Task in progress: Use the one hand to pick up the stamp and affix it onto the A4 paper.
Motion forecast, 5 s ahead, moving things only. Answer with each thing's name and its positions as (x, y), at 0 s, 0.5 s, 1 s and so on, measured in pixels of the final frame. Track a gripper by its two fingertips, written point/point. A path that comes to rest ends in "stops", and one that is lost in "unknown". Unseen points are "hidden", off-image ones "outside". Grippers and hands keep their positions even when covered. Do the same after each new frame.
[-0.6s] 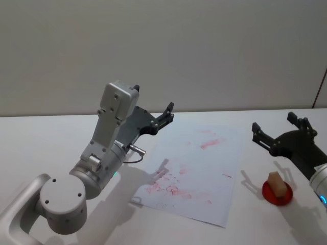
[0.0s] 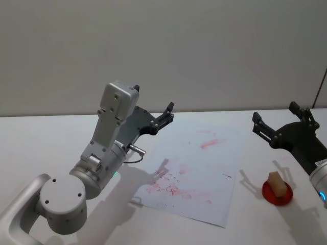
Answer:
wooden stamp: (277, 184) (277, 184) (277, 184) (277, 184) (277, 184) (277, 184) (277, 184) (276, 184) (272, 181) (249, 165) (211, 154)
robot's right gripper: (255, 117)/(289, 107) (255, 117)/(290, 106) (270, 128)/(305, 118) (285, 159)/(319, 149) (281, 184)/(313, 171) (270, 192)/(301, 179) (268, 191)/(291, 181) (274, 188)/(283, 184) (274, 188)/(281, 184) (251, 168)/(258, 164) (211, 157)/(218, 153)

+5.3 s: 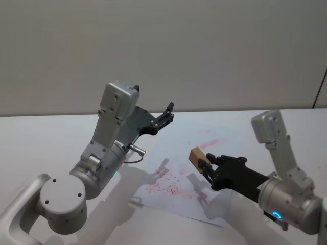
wooden stamp: (199, 160) (194, 171) (195, 179) (194, 175) (208, 133) (253, 131) (278, 157) (286, 174) (277, 184) (274, 187) (274, 187)
robot's right gripper: (200, 164)/(206, 160) (194, 173)/(200, 169) (195, 182)/(200, 178) (194, 177)/(199, 173) (201, 131)/(208, 128) (253, 134)/(260, 131) (284, 164)/(291, 162) (288, 178)/(295, 175) (277, 184)/(284, 181) (266, 188)/(284, 179) (260, 191)/(288, 178)

